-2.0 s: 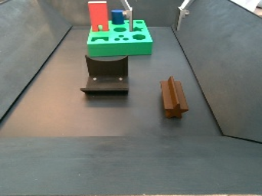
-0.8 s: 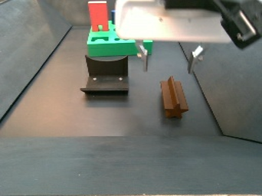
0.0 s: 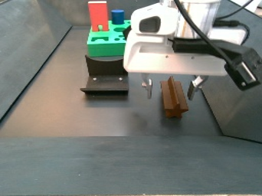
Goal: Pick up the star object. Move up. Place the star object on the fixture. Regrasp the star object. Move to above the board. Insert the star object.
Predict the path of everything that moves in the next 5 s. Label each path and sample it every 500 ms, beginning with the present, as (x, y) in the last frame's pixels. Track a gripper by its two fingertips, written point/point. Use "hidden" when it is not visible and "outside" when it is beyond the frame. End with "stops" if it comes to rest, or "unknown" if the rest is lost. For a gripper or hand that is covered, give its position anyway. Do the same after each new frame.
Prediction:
brown star-shaped peg: (174, 97) (174, 97) (175, 98) (180, 98) (178, 96) (181, 90) (184, 78) (187, 64) (194, 41) (187, 21) (162, 11)
gripper: (151, 97)/(186, 98) (158, 105)/(191, 108) (159, 109)/(192, 113) (170, 110)/(185, 112) (168, 109)/(183, 111) (170, 102)/(186, 104) (172, 92)/(188, 94) (175, 77)/(192, 80) (180, 58)/(200, 61) (174, 36)/(193, 38) (150, 21)/(168, 23)

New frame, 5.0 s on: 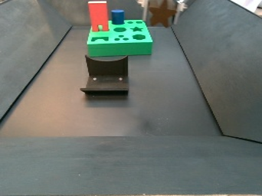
brown star-shaped peg: (162, 11) (143, 8) (129, 8) (118, 12) (107, 12) (105, 31) hidden hidden hidden hidden (106, 66)
gripper: (150, 21)/(168, 23) (132, 16)/(149, 18) (119, 21)/(136, 23) (109, 26)/(126, 27) (100, 25)/(117, 25) (99, 42)/(114, 41) (100, 64)/(114, 64) (100, 80)/(112, 80) (91, 77)/(120, 77) (87, 58)/(119, 58) (84, 36)/(117, 36)

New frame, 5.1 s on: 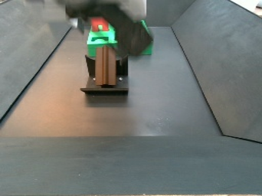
brown star-shaped peg: (106, 66) (106, 66) (106, 66) (106, 66) (106, 66) (106, 66) (106, 66) (106, 66) (106, 66) (106, 66) (100, 54)
gripper: (84, 31)/(118, 30) (86, 6)/(120, 4) (86, 8)/(120, 4) (86, 9)/(121, 5) (86, 8)/(122, 5) (86, 6)/(123, 3) (88, 16)/(124, 13) (91, 43)/(123, 41) (93, 62)/(123, 60) (93, 64)/(122, 62) (99, 61)/(113, 60)

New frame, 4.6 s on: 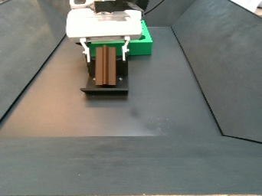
brown star-shaped peg: (106, 66) (99, 51) (92, 36) (79, 14) (72, 2) hidden hidden hidden hidden hidden hidden
gripper: (93, 64)/(122, 62) (97, 57)/(111, 56) (85, 33)/(101, 34) (74, 4)/(92, 6) outside outside outside outside outside outside outside

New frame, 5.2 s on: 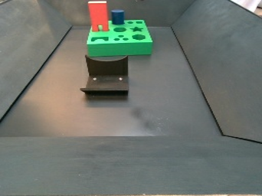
brown star-shaped peg: hidden (143, 0) (144, 0) (144, 1) (143, 3) (141, 8) (139, 10) (139, 11) (138, 12) (137, 14) (138, 15)
gripper: outside outside outside outside outside (136, 3)/(146, 3) (134, 5)/(143, 6) (134, 5)/(143, 6) (133, 9)/(142, 10) (132, 9)/(141, 10) (132, 10)/(141, 12)

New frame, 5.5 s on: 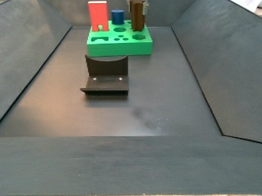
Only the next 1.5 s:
gripper: (133, 11)/(141, 13) (132, 12)/(140, 14) (132, 13)/(140, 14) (131, 17)/(140, 19)

